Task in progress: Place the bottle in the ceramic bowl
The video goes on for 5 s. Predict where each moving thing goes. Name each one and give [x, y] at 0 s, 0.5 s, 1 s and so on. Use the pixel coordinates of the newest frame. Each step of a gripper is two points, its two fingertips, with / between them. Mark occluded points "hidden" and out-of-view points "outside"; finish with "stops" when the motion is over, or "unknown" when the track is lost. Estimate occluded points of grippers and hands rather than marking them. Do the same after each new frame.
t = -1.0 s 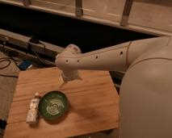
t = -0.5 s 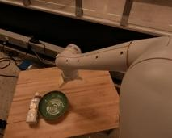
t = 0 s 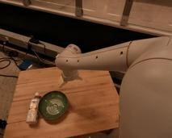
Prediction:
robot's right gripper: [61, 87]/[79, 79] [61, 87]/[79, 79] [61, 87]/[79, 79] [61, 87]/[79, 80] [60, 83]/[78, 76] [43, 81]/[60, 73] [42, 81]/[60, 73] [38, 87]/[55, 77] [35, 95]/[51, 83] [27, 98]/[43, 86] [23, 101]/[39, 88]

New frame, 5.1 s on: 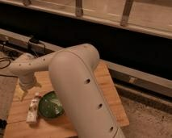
small white labeled bottle: [33, 110] [33, 110] [33, 110] [33, 110] [34, 111] [35, 111] [34, 109] [32, 103] [44, 99] [50, 98] [53, 98]
robot's right gripper: [22, 101]/[39, 88] [28, 103]/[44, 91] [28, 104]/[44, 92] [25, 106]/[40, 94] [26, 109]/[39, 99] [30, 106]/[34, 103] [30, 102]/[31, 102] [25, 94]/[26, 93] [37, 88]/[38, 87] [48, 88]/[50, 87] [44, 91]/[54, 84]

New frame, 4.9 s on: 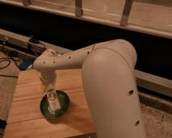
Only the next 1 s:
small white labeled bottle: [53, 98] [54, 98] [53, 103]
robot's right gripper: [45, 91]/[53, 85] [41, 93]/[56, 82] [41, 93]/[56, 82]

